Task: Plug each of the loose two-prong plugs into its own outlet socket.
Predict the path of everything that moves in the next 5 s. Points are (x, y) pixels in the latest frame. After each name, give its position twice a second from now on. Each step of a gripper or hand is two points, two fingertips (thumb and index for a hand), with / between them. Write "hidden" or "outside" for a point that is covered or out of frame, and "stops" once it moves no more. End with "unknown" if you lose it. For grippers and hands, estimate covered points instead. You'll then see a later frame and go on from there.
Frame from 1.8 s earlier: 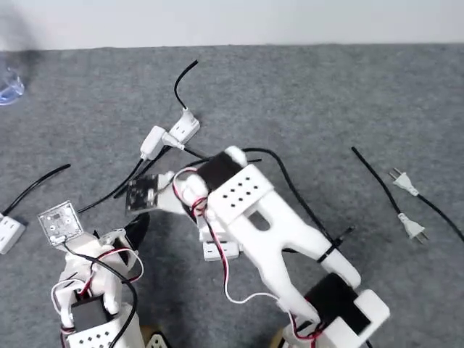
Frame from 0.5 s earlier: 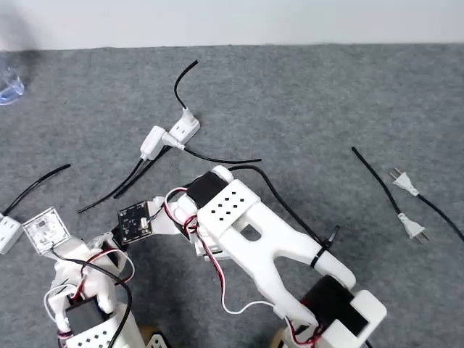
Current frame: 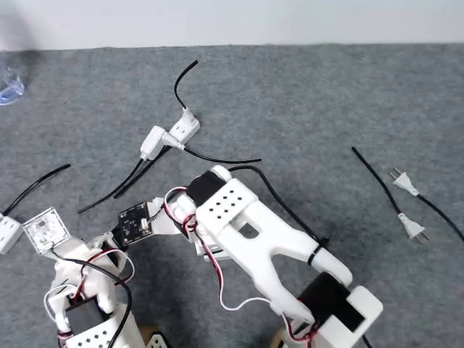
white two-prong plug with black cord: hidden hidden hidden hidden hidden (212, 244) (212, 244) (212, 244) (212, 252) (212, 267) (210, 274)
left gripper: (131, 214)/(81, 236) (131, 214)/(81, 236) (131, 214)/(81, 236) (131, 214)/(81, 236) (131, 214)/(81, 236) (131, 214)/(81, 236) (131, 214)/(81, 236) (128, 207)/(78, 232) (130, 213)/(81, 233) (136, 224)/(86, 232) (138, 228)/(88, 232)
right gripper: (212, 250)/(211, 237) (213, 252)/(211, 239) (211, 252)/(207, 237) (213, 252)/(210, 235) (214, 251)/(212, 231) (244, 237)/(249, 211) (292, 214)/(308, 185) (302, 217)/(324, 194) (267, 249)/(278, 223) (243, 267)/(245, 239) (229, 269)/(227, 245)

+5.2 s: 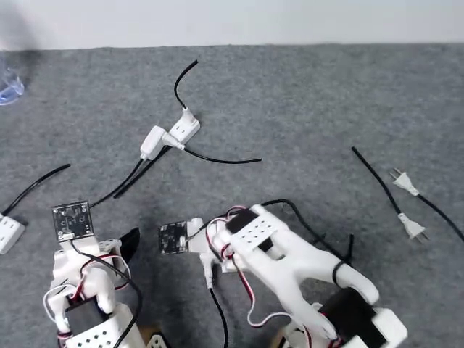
white two-prong plug with black cord: (208, 274) (239, 175) (262, 111) (275, 79) (273, 90) (273, 96) stops
left gripper: (138, 228)/(88, 232) (138, 228)/(88, 232) (138, 228)/(88, 232) (138, 228)/(88, 232) (138, 228)/(88, 232) (138, 228)/(88, 232) (138, 228)/(88, 232) (138, 228)/(88, 232) (138, 227)/(88, 232) (101, 234)/(63, 229) (55, 242)/(32, 225)
right gripper: (226, 266)/(224, 245) (264, 180)/(271, 160) (284, 121)/(294, 104) (291, 91)/(304, 74) (288, 100)/(302, 80) (302, 100)/(320, 78) (341, 93)/(366, 78) (364, 113)/(390, 107) (329, 170)/(351, 165) (315, 185)/(336, 180) (306, 190)/(327, 184)
human hand: outside outside outside (352, 333)/(340, 302) (371, 341)/(354, 316) (402, 347)/(395, 333) outside outside outside outside outside

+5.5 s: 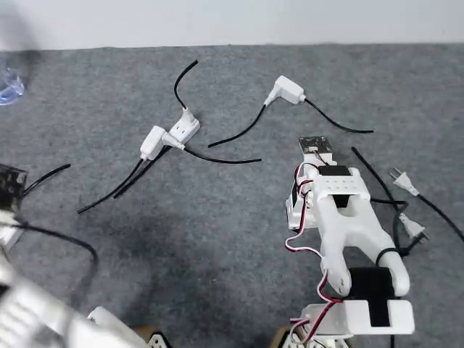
left gripper: (9, 250)/(0, 221) (16, 248)/(0, 219) (13, 241)/(0, 217) (6, 231)/(0, 210) (4, 221)/(0, 203) outside outside outside outside (6, 207)/(0, 185) (6, 203)/(0, 185)

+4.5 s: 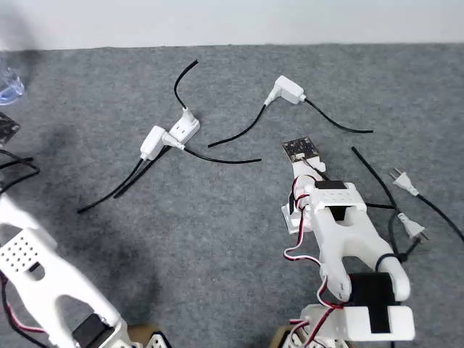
white outlet socket with black cord: hidden hidden hidden hidden hidden (7, 187) (47, 177) hidden hidden hidden (65, 172)
left gripper: (6, 207)/(0, 185) (6, 203)/(0, 185) (6, 199)/(0, 183) (13, 195)/(5, 178) (20, 191)/(10, 173) (28, 187)/(14, 168) (73, 174)/(58, 154) (104, 149)/(75, 136) (103, 148)/(70, 134) (88, 168)/(63, 145) (73, 187)/(56, 156)

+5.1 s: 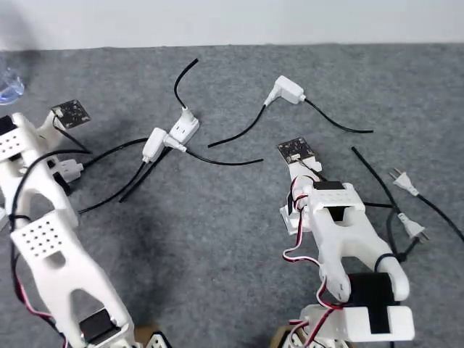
white outlet socket with black cord: (65, 172) (64, 165) (68, 147) (133, 163) (204, 204) (225, 233) (230, 241) stops
left gripper: (70, 191)/(55, 158) (69, 178)/(57, 154) (73, 158)/(62, 138) (135, 176)/(127, 154) (205, 216)/(200, 193) (226, 244)/(224, 221) (233, 249)/(228, 223) (240, 240)/(228, 209) (222, 223)/(199, 200) (188, 200)/(151, 195) (169, 187)/(123, 193)
right gripper: (290, 199)/(309, 190) (290, 199)/(309, 190) (290, 199)/(309, 190) (305, 195)/(325, 189) (335, 192)/(357, 189) (347, 193)/(369, 192) (348, 192)/(370, 192) (348, 192)/(370, 192) (361, 188)/(383, 189) (382, 181)/(406, 183) (395, 185)/(418, 186)

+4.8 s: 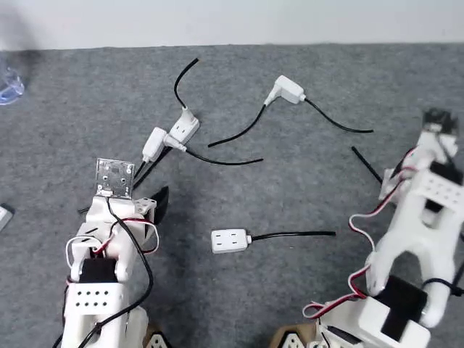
white two-prong plug with black cord: (411, 226) (408, 226) (406, 226) (385, 219) (352, 209) (343, 202) (349, 197) (336, 220) stops
left gripper: (167, 186)/(122, 192) (171, 189)/(125, 194) (174, 192)/(129, 195) (176, 193)/(131, 196) (177, 193)/(131, 196) (177, 193)/(131, 196) (177, 193)/(131, 196) (177, 193)/(131, 196) (177, 193)/(131, 196) (177, 197)/(133, 198) (164, 194)/(121, 199)
right gripper: (395, 176)/(419, 179) (395, 198)/(416, 197) (395, 219)/(413, 215) (375, 219)/(392, 214) (342, 205)/(360, 200) (333, 197)/(349, 200) (339, 194)/(352, 209) (339, 194)/(392, 240) (344, 207)/(377, 199) (361, 187)/(389, 205) (348, 197)/(381, 212)

